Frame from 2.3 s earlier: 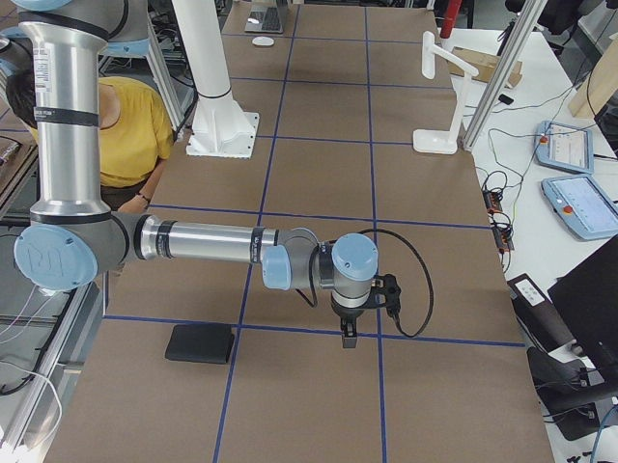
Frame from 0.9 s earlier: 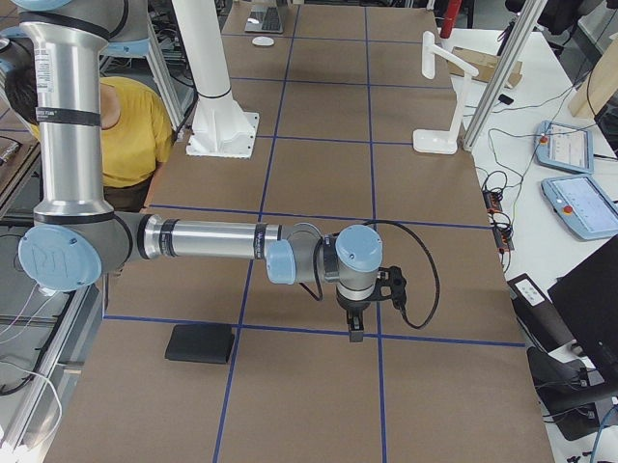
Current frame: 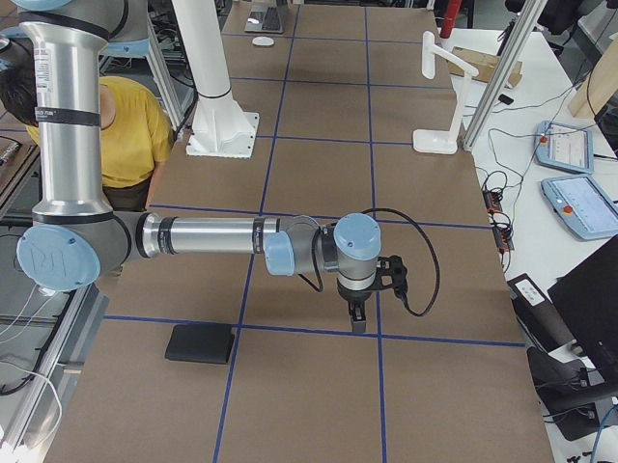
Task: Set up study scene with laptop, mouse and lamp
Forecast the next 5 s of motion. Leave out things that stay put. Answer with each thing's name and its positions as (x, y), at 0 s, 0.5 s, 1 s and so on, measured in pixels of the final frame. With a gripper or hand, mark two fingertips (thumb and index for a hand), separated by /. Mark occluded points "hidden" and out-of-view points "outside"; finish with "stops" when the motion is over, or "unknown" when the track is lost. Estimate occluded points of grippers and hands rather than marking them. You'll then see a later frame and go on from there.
green-handled reacher tool: hidden hidden hidden (120, 270) (117, 272) (112, 275) (107, 279) (109, 279) (111, 278) stops
robot's left gripper: outside/(345, 3) outside/(345, 4) outside outside outside outside outside outside outside outside outside

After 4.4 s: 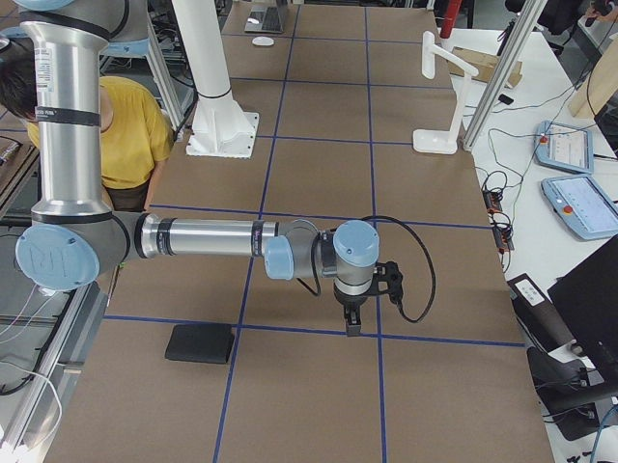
grey laptop: (269, 15) (269, 15) (269, 15) (269, 15) (269, 15) (271, 15) (282, 12) (294, 9) (316, 9) (339, 9) (354, 22)
green-handled reacher tool: (114, 278) (114, 278) (114, 278) (116, 276) (116, 275) (113, 279) (106, 289) (99, 299) (95, 305) (90, 311) (86, 316)

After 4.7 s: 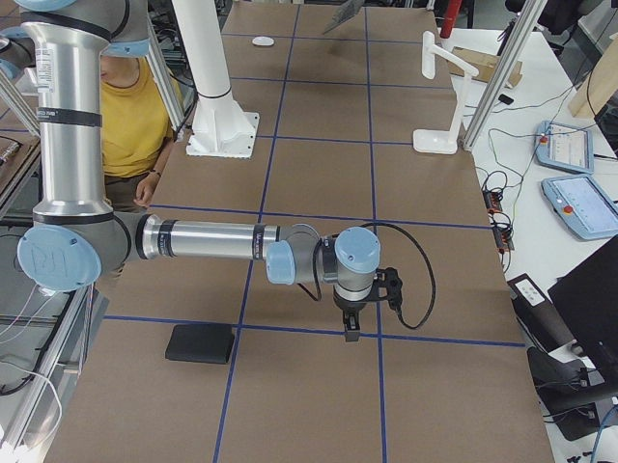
grey laptop: (348, 10) (358, 30) (369, 50) (375, 71) (368, 94) (362, 115) (360, 122) (358, 129) (361, 132) (365, 132) (368, 131)
green-handled reacher tool: (88, 313) (85, 317) (83, 321) (81, 322) (82, 319) (83, 316) (84, 315) (86, 314) (86, 312) (87, 311) (92, 299)
robot's left gripper: outside outside outside (392, 13)/(393, 12) (384, 40)/(384, 40) (375, 57)/(376, 57) (373, 69)/(374, 69) (377, 82)/(378, 82) (383, 93)/(384, 93) (385, 91)/(386, 91) (387, 87)/(388, 87)

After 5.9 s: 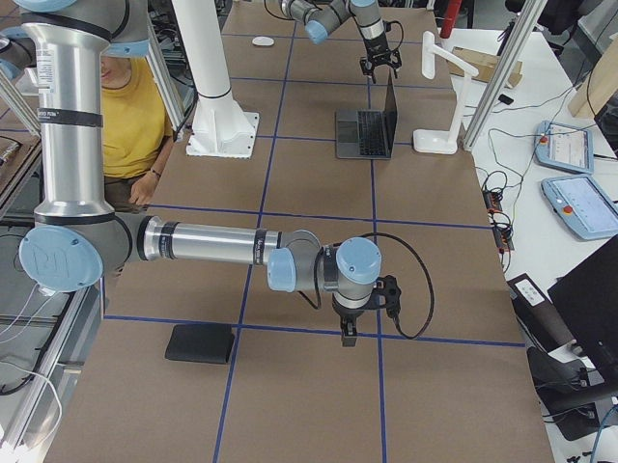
green-handled reacher tool: (102, 275) (99, 285) (97, 292) (105, 278) (113, 264) (115, 253) (113, 247) (116, 243) (116, 243) (110, 252) (103, 261)
hand on the right: (131, 196)/(130, 203) (119, 203)/(119, 211) (108, 209)/(108, 218) (108, 207)/(107, 216) (107, 206)/(105, 215) (108, 204)/(105, 213) (108, 203)/(105, 213) (106, 205)/(104, 213) (106, 205)/(104, 213) (102, 206)/(105, 215) (99, 206)/(106, 217)
robot's left gripper: (377, 85)/(394, 81) (362, 67)/(382, 64) (350, 48)/(363, 51) (345, 33)/(350, 43) (347, 13)/(345, 26) outside/(349, 1) outside outside outside stops
robot's right gripper: (344, 304)/(346, 338) (344, 305)/(347, 339) (345, 304)/(347, 338) (347, 301)/(350, 335) (349, 290)/(353, 324) (329, 284)/(331, 318) (296, 293)/(296, 327) (261, 306)/(250, 339) (269, 313)/(244, 338) (276, 320)/(243, 334) (264, 355)/(228, 359)

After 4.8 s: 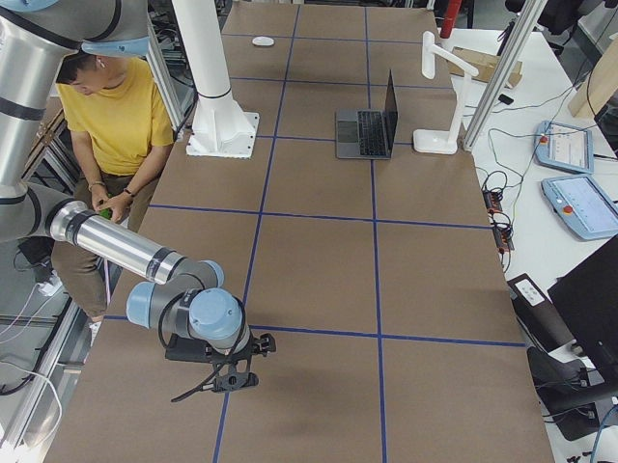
green-handled reacher tool: (106, 258) (97, 265) (102, 259) (106, 251) (109, 246) stops
hand on the left: (106, 202)/(100, 210) (81, 183)/(75, 188) (74, 129)/(69, 126) (70, 91)/(66, 81) stops
robot's left gripper: outside outside outside outside/(327, 1) stops
robot's right gripper: (265, 350)/(229, 357) (265, 349)/(230, 352) (265, 340)/(230, 343) (258, 330)/(225, 331) (250, 333)/(217, 331) (244, 343)/(210, 341) (234, 356)/(203, 354) (228, 358)/(199, 355) (227, 356)/(200, 354) (224, 355)/(203, 354) (223, 348)/(222, 348)

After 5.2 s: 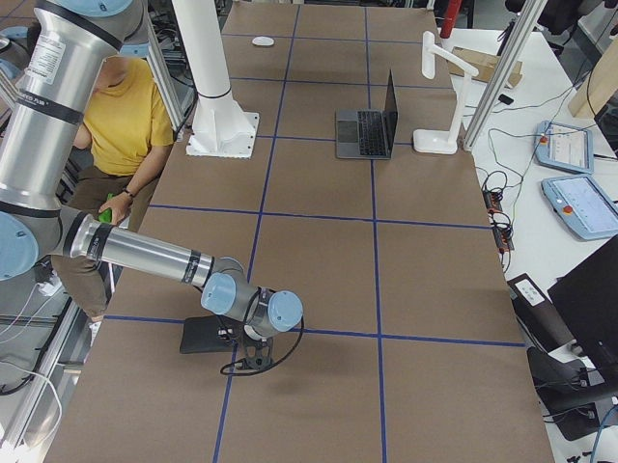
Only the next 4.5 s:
black mouse pad: (210, 334) (245, 309) (291, 274) (336, 230) (342, 201) (347, 195) (352, 184) (354, 180) (355, 178) (356, 176)
robot's right gripper: (230, 339)/(230, 339) (267, 307)/(267, 307) (315, 269)/(315, 269) (346, 213)/(346, 213) (350, 182)/(349, 182) (358, 180)/(358, 180) (366, 171)/(366, 171) (369, 163)/(368, 163) (370, 162)/(370, 161) (374, 167)/(362, 166)

